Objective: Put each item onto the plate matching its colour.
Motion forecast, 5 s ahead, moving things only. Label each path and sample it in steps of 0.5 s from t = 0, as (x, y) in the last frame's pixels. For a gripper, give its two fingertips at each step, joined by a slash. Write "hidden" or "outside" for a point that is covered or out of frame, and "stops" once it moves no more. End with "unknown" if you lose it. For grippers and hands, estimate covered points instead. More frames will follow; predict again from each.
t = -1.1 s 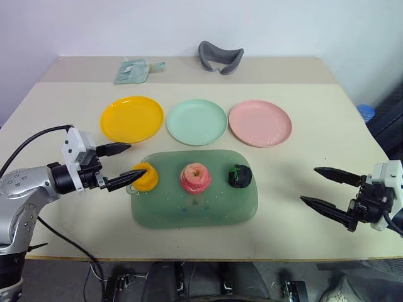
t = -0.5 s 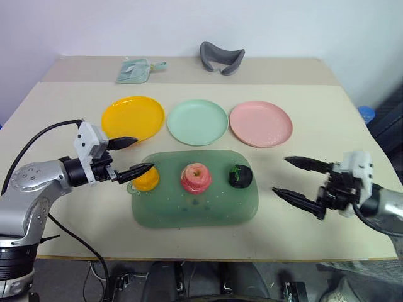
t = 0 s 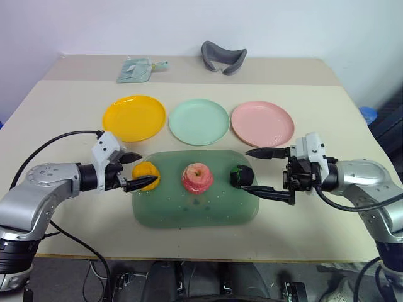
yellow-orange fruit: (145, 176) (139, 151) (130, 120) (123, 105) (125, 109) stops
left gripper: (142, 157)/(158, 177) (135, 137)/(154, 153) (123, 110)/(147, 120) (113, 102)/(135, 100) (110, 103)/(137, 101) (117, 114)/(141, 123) (133, 133)/(145, 161) (141, 149)/(146, 182) (139, 161)/(139, 197) (137, 165)/(136, 201) (138, 163)/(139, 198)
right gripper: (245, 153)/(241, 187) (239, 145)/(234, 179) (234, 137)/(227, 172) (231, 109)/(216, 138) (229, 97)/(209, 122) (220, 115)/(203, 141) (206, 142)/(195, 172) (201, 151)/(191, 180) (201, 155)/(192, 183) (201, 156)/(192, 181) (200, 155)/(193, 175)

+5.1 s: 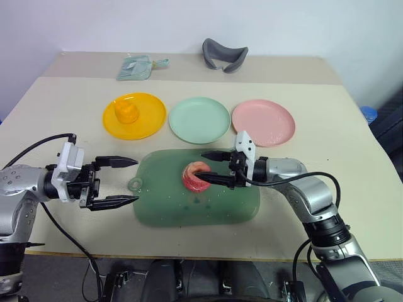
pink-red apple: (197, 177) (197, 177) (197, 177) (198, 175) (220, 156) (248, 133) (271, 115) stops
dark green vegetable: hidden hidden hidden hidden hidden hidden (239, 174) (241, 173) (228, 146) (216, 127) (212, 126)
left gripper: (139, 162)/(139, 198) (142, 162)/(143, 196) (144, 163)/(145, 197) (145, 162)/(146, 197) (148, 162)/(150, 196) (152, 161)/(155, 195) (156, 161)/(160, 195) (158, 162)/(160, 196) (158, 161)/(161, 194) (154, 158)/(161, 189) (150, 154)/(162, 181)
right gripper: (200, 155)/(193, 174) (204, 156)/(198, 181) (204, 158)/(199, 186) (200, 160)/(196, 180) (223, 139)/(213, 155) (252, 112)/(235, 125) (268, 106)/(249, 120) (247, 151)/(237, 171) (230, 138)/(219, 152) (228, 120)/(213, 134) (237, 117)/(219, 135)

